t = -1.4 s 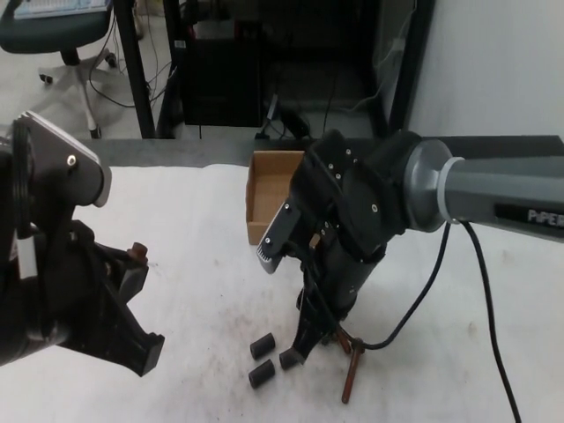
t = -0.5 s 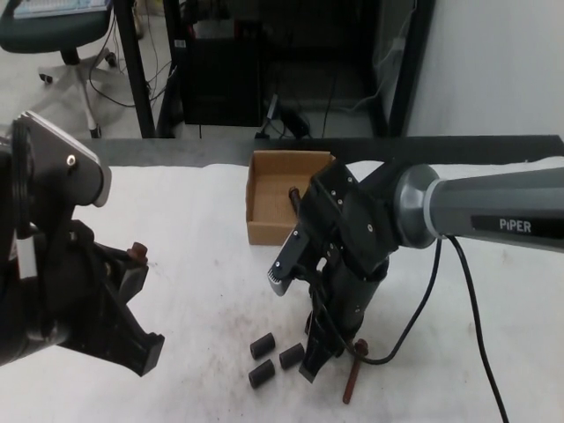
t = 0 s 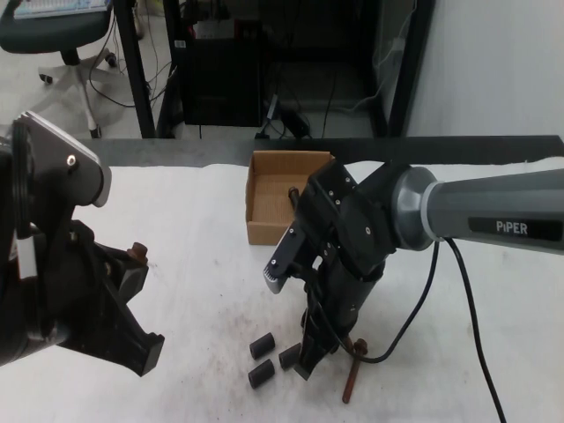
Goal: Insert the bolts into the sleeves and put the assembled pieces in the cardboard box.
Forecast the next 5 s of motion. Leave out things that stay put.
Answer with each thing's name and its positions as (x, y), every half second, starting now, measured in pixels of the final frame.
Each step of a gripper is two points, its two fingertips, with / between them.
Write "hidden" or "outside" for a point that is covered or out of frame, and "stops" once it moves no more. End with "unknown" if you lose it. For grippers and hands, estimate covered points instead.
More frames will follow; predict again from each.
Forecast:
rusty bolt: (129, 286) (176, 226) (222, 166) (259, 109) (255, 68) (257, 59) (262, 71) (266, 83) (269, 97) (274, 115) (280, 156)
black sleeve: hidden hidden hidden (298, 176) (282, 162) (274, 160) (272, 166) (271, 169) (273, 169) (276, 162) (279, 157)
left gripper: (130, 263)/(144, 275) (179, 201)/(190, 213) (227, 139)/(236, 152) (265, 79)/(271, 92) (259, 30)/(266, 40) (260, 19)/(267, 29) (265, 33)/(272, 44) (270, 48)/(277, 59) (273, 64)/(281, 76) (276, 82)/(287, 98) (277, 103)/(292, 128)
right gripper: (331, 347)/(319, 330) (318, 294)/(311, 278) (304, 241)/(304, 226) (289, 196)/(294, 182) (272, 183)/(277, 167) (264, 181)/(269, 164) (262, 187)/(267, 171) (262, 190)/(267, 174) (264, 187)/(268, 172) (267, 181)/(271, 165) (268, 174)/(275, 158)

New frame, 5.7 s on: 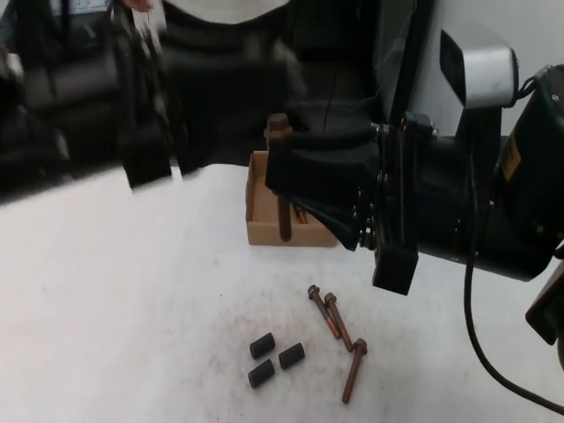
rusty bolt: (281, 176) (306, 174) (312, 146) (308, 183) (312, 194) (312, 201) (308, 207) hidden hidden hidden hidden
black sleeve: (280, 154) (304, 157) (310, 134) (305, 175) (311, 187) (312, 197) hidden hidden hidden hidden hidden
left gripper: (271, 58)/(286, 86) (238, 55)/(248, 81) (173, 237)/(177, 256) (157, 293)/(162, 311) (154, 302)/(159, 319) (152, 308)/(158, 324) (156, 305)/(160, 321) (160, 301)/(163, 317) stops
right gripper: (268, 170)/(276, 154) (292, 167)/(298, 154) (305, 139)/(313, 129) (300, 177)/(310, 172) (303, 180)/(317, 175) (309, 167)/(325, 162) (314, 211)/(328, 202) (313, 276)/(326, 265) (315, 307)/(328, 296) (313, 310)/(331, 299) (314, 314)/(333, 303)

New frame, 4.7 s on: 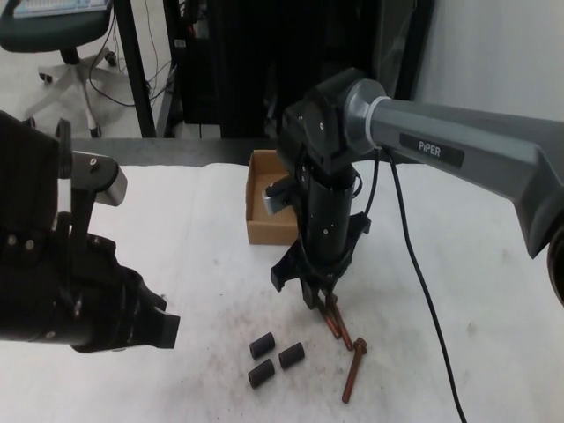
rusty bolt: (324, 311) (324, 311) (324, 312) (321, 307) (317, 302) (316, 299) (312, 294) (303, 288) (299, 292) stops
black sleeve: (262, 345) (262, 345) (262, 345) (260, 340) (258, 334) stops
rusty bolt: (339, 322) (347, 326) (354, 330) (352, 325) (349, 318) stops
rusty bolt: (354, 370) (357, 372) (360, 374) (357, 366) (354, 359) stops
right gripper: (311, 308)/(330, 297) (315, 318)/(334, 306) (320, 328)/(338, 315) (315, 320)/(333, 308) (308, 310)/(326, 298) (305, 305)/(321, 294) (301, 296)/(315, 286) (292, 287)/(306, 277) (291, 293)/(307, 281) (293, 296)/(308, 284) (290, 290)/(306, 279)

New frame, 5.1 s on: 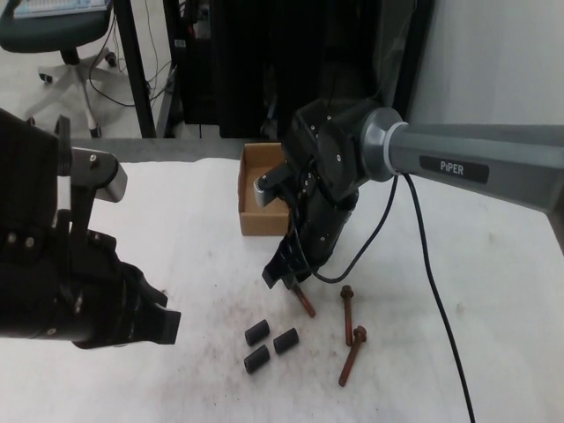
rusty bolt: (299, 293) (300, 292) (303, 291) (304, 282) (301, 236) (298, 190) (298, 152) (310, 147) (321, 142) (356, 108) (372, 96)
black sleeve: (257, 332) (257, 332) (257, 332) (258, 333) (259, 338) (261, 343) stops
rusty bolt: (347, 315) (347, 315) (347, 315) (348, 316) (351, 321) (354, 327) (356, 331) stops
rusty bolt: (352, 355) (352, 355) (352, 355) (353, 356) (356, 363) (358, 369) (360, 375) stops
left gripper: (161, 297)/(164, 313) (161, 297)/(164, 313) (161, 297)/(164, 313) (164, 285)/(167, 301) (176, 226)/(181, 243) (188, 167)/(195, 185) (200, 125)/(208, 143) (210, 151)/(219, 169) (221, 177)/(229, 194) (249, 281)/(262, 300) (265, 333)/(283, 355)
right gripper: (289, 288)/(305, 278) (294, 299)/(309, 287) (298, 297)/(310, 287) (298, 287)/(310, 278) (293, 237)/(303, 226) (288, 186)/(297, 174) (286, 145)/(294, 132) (298, 139)/(305, 125) (310, 133)/(316, 119) (347, 102)/(353, 88) (363, 90)/(370, 77)

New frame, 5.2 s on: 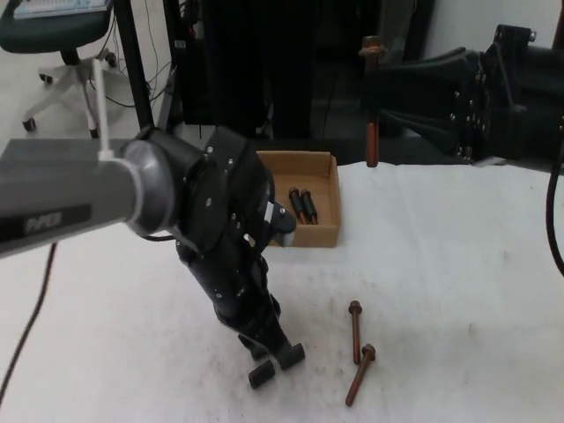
rusty bolt: (372, 100) (372, 100) (372, 100) (377, 98) (382, 96) (387, 94) (366, 61) (346, 29) (317, 13) (281, 27) (261, 53)
black sleeve: (263, 346) hidden (263, 348) hidden hidden hidden hidden hidden (258, 147) stops
left gripper: (268, 336)/(286, 358) (256, 344)/(274, 371) (259, 342)/(276, 368) (261, 346)/(277, 370) (263, 350)/(278, 373) (265, 354)/(279, 375) (264, 280)/(276, 299) (263, 205)/(274, 224) (262, 160)/(272, 178) stops
right gripper: (363, 93)/(369, 79) (363, 93)/(369, 79) (363, 93)/(369, 80) (368, 90)/(374, 77) (373, 88)/(379, 74) (378, 85)/(384, 71) (358, 53)/(364, 44) (337, 22)/(344, 16) (308, 3)/(315, 0) (269, 8)/(275, 4) (249, 37)/(255, 22)

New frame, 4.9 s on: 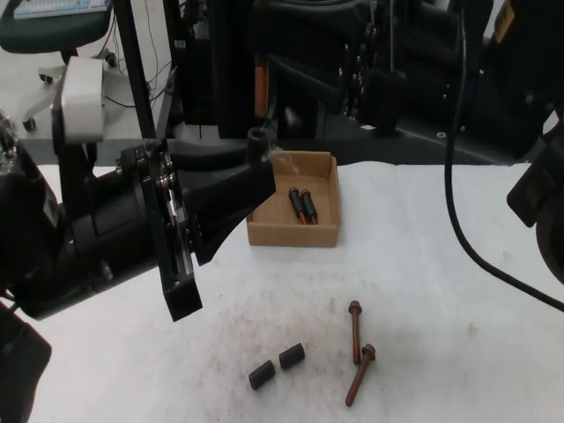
rusty bolt: (263, 51) (257, 59) (256, 67) (251, 81) (240, 108) (245, 145) (258, 160) (272, 169) (286, 177) (282, 192) (273, 208)
black sleeve: (258, 147) (258, 146) (257, 140) (251, 124) (239, 96) (247, 126) (260, 145) (274, 158) (288, 171) (283, 189) (272, 208)
left gripper: (262, 160)/(272, 178) (261, 158)/(272, 176) (259, 152)/(271, 170) (254, 136)/(268, 152) (244, 106)/(261, 119) (249, 137)/(262, 150) (258, 149)/(272, 160) (266, 153)/(283, 162) (275, 156)/(294, 163) (263, 173)/(279, 181) (245, 193)/(257, 204)
right gripper: (250, 35)/(256, 21) (246, 44)/(252, 29) (246, 52)/(252, 37) (244, 57)/(252, 39) (240, 59)/(253, 34) (266, 33)/(278, 9) (300, 21)/(311, 2) (334, 15)/(345, 1) (368, 8)/(378, 0) (377, 6)/(388, 0) (381, 4)/(391, 0)

